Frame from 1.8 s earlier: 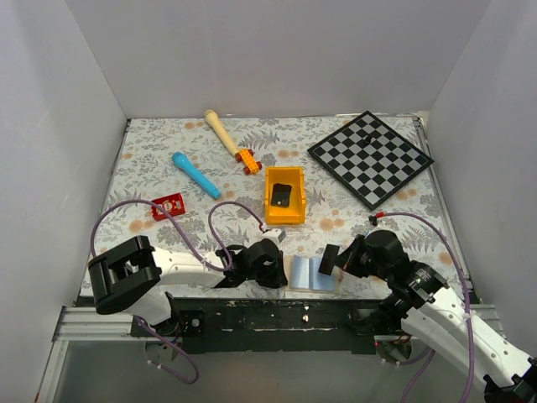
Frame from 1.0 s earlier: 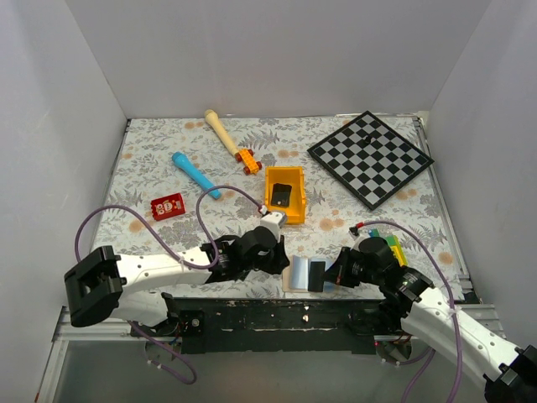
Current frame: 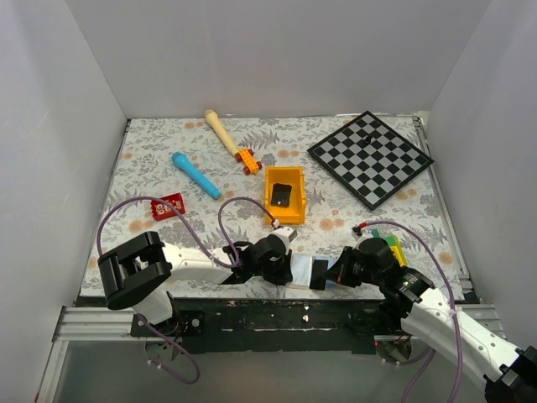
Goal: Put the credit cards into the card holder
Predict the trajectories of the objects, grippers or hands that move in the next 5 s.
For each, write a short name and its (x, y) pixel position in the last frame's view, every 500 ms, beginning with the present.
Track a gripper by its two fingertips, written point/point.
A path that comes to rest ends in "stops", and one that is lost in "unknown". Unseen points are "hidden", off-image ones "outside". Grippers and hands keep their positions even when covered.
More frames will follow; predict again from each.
black credit card: (319, 275) (320, 271) (319, 270) (316, 272) (315, 273) (313, 274) (311, 273) (307, 272) stops
robot's left gripper: (291, 278)/(292, 278) (293, 277)/(294, 278) (293, 277)/(294, 278) (293, 277)/(294, 278) (280, 271)/(285, 273) (284, 268)/(289, 269) (288, 266)/(292, 268) stops
robot's right gripper: (324, 275)/(324, 275) (325, 270)/(325, 270) (324, 272)/(324, 272) (321, 275)/(321, 275) (320, 275)/(320, 275) (319, 275)/(319, 275) (316, 275)/(316, 275) (312, 273)/(312, 273) (307, 271)/(310, 272) (317, 271)/(324, 273) (321, 275)/(321, 275)

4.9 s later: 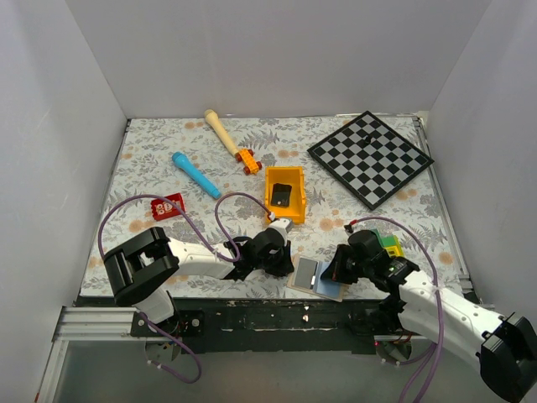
black credit card: (306, 274) (306, 274) (306, 274) (302, 272) (294, 269) (289, 267) stops
beige card holder with blue sleeves: (318, 278) (318, 278) (318, 279) (315, 277) (306, 273) (300, 269) stops
robot's left gripper: (291, 268)/(293, 269) (291, 268)/(293, 269) (292, 269)/(293, 269) (292, 269)/(294, 269) (288, 269)/(289, 270) (275, 261)/(277, 262) (265, 263)/(274, 266) (267, 258)/(274, 260) (291, 267)/(292, 268) (292, 271)/(293, 271) (293, 273)/(294, 273)
robot's right gripper: (322, 276)/(322, 276) (317, 273)/(317, 273) (317, 275)/(317, 275) (313, 276)/(313, 276) (315, 270)/(315, 270) (330, 264)/(342, 267) (329, 270)/(341, 273) (321, 266)/(327, 267) (317, 268)/(317, 268) (317, 269)/(317, 269) (309, 273)/(309, 273)

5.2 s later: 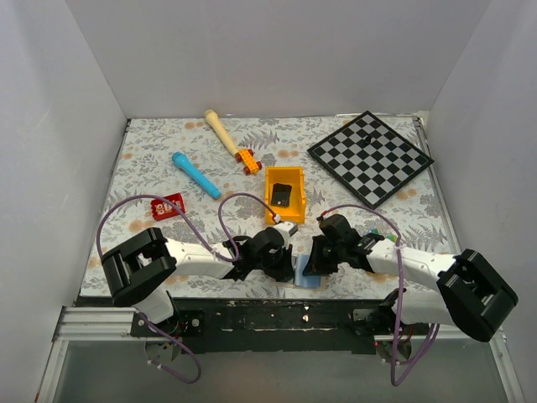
robot's left gripper: (292, 273)/(294, 274) (287, 269)/(288, 269) (290, 271)/(291, 272) (293, 272)/(294, 272) (292, 272)/(294, 273) (287, 274)/(288, 274) (280, 274)/(281, 275) (294, 265)/(296, 266) (296, 272)/(299, 273) (290, 274)/(292, 274) (287, 275)/(289, 275)

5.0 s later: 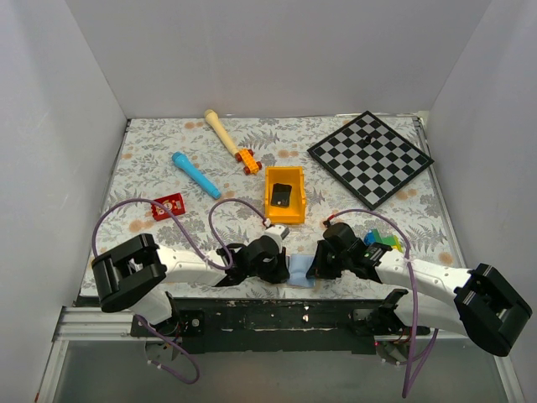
robot's left gripper: (287, 275)/(289, 275) (286, 275)/(288, 275) (272, 268)/(274, 268) (285, 265)/(286, 266) (283, 265)/(284, 266) (281, 267)/(282, 267) (279, 267)/(280, 268) (261, 261)/(263, 261) (251, 259)/(254, 259) (263, 257)/(265, 257) (287, 266)/(289, 266)
robot's right gripper: (308, 274)/(308, 274) (309, 274)/(309, 274) (309, 274)/(309, 274) (310, 274)/(310, 274) (310, 274)/(310, 274) (307, 273)/(308, 273) (303, 269)/(304, 269) (293, 265)/(294, 265) (280, 269)/(280, 269) (283, 263)/(284, 263) (301, 269)/(302, 269)

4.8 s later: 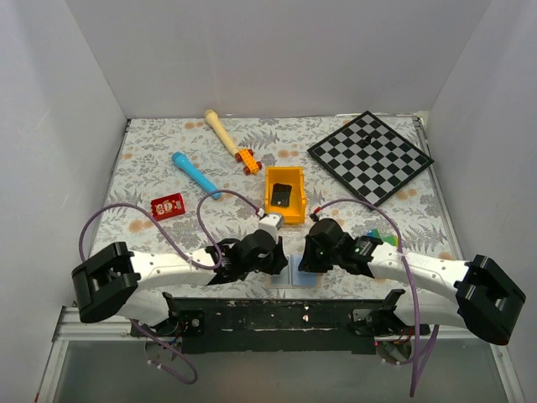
robot's left gripper: (285, 261)/(287, 261) (284, 273)/(286, 274) (282, 276)/(283, 276) (275, 270)/(277, 270) (242, 243)/(245, 242) (230, 261)/(232, 260) (235, 264)/(238, 264) (239, 277)/(241, 277) (240, 250)/(243, 250) (242, 248)/(243, 248) (238, 256)/(239, 255)
robot's right gripper: (299, 267)/(300, 267) (305, 272)/(306, 272) (312, 272)/(313, 272) (325, 262)/(328, 262) (296, 250)/(307, 249) (260, 262)/(270, 260) (257, 263)/(268, 261) (260, 260)/(271, 258) (271, 262)/(282, 260) (278, 265)/(289, 263) (279, 264)/(290, 262)

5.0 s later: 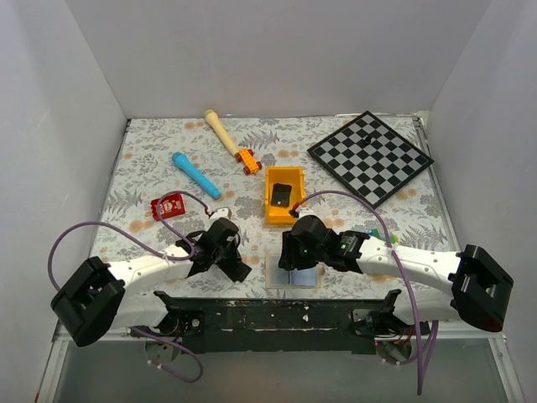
black credit card: (233, 267) (229, 273) (226, 275) (226, 275) (226, 275) (226, 275) (226, 276) (226, 276) (226, 276) (226, 277) (229, 274)
robot's left gripper: (238, 256)/(239, 256) (237, 264)/(238, 264) (236, 273)/(237, 273) (219, 245)/(221, 245) (190, 228)/(194, 224) (176, 217)/(183, 209) (179, 217)/(186, 209) stops
robot's right gripper: (279, 264)/(290, 262) (279, 265)/(290, 263) (279, 265)/(290, 263) (270, 265)/(287, 257) (249, 290)/(260, 267) (231, 312)/(230, 284) (221, 304)/(219, 277) (225, 298)/(223, 272) (224, 297)/(223, 279) (224, 296)/(224, 283) (230, 285)/(231, 280)

